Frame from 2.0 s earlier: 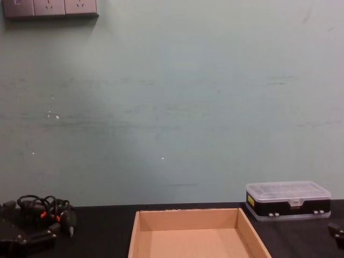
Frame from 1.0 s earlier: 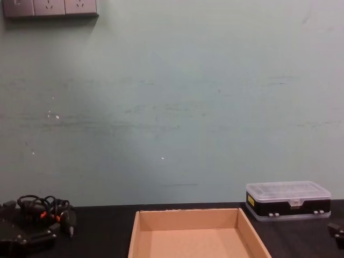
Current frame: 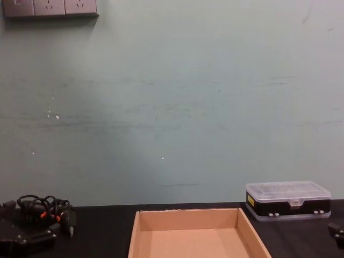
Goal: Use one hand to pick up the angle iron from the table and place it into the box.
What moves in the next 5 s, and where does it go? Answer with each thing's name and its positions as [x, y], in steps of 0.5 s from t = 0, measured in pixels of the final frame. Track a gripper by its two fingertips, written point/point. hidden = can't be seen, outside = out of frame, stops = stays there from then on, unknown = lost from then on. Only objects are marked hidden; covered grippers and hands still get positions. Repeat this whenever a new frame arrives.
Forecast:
robot's right gripper: [333, 230]/outside [324, 226]/outside [308, 219]/[342, 197] [272, 248]/[301, 229] outside outside outside outside outside outside [307, 215]/[311, 211]

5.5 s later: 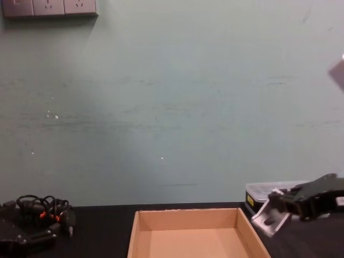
silver angle bracket: [273, 213] [245, 223] [233, 235] [235, 252] stops
robot's right gripper: [272, 202]/[275, 199] [245, 212]/[249, 210] [232, 225]/[235, 222] [225, 233]/[238, 223] [225, 217]/[251, 197] [219, 247]/[249, 214] outside outside outside outside outside

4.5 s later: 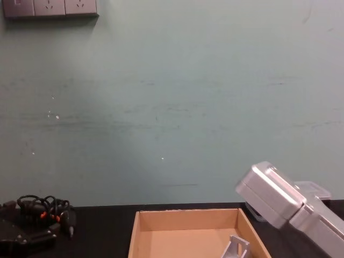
silver angle bracket: hidden hidden hidden [243, 225] [234, 225] [210, 233] [197, 241] [195, 254] stops
robot's right gripper: outside outside outside [233, 225]/[238, 220] [235, 211]/[239, 207] [207, 223]/[212, 219] [194, 232]/[199, 229] [189, 241]/[197, 235] [185, 228]/[207, 211] [201, 254]/[229, 221] outside

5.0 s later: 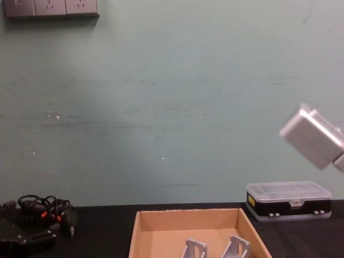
silver angle bracket: hidden hidden hidden hidden hidden hidden hidden [222, 217] [241, 196] [223, 205] [206, 214]
robot's right gripper: outside outside outside outside outside outside outside [230, 216]/[233, 213] [241, 203]/[244, 201] [219, 206]/[221, 204] [201, 219]/[203, 217]

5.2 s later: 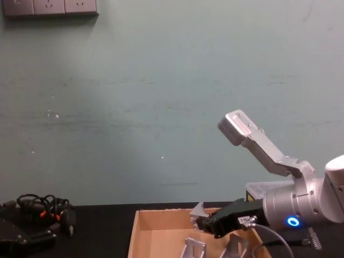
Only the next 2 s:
silver angle bracket: [199, 218] [195, 228] [191, 234] stops
robot's right gripper: [199, 224]/[202, 222] [197, 234]/[202, 230] [191, 210]/[208, 197] [217, 195]/[249, 175] [250, 194]/[284, 177]

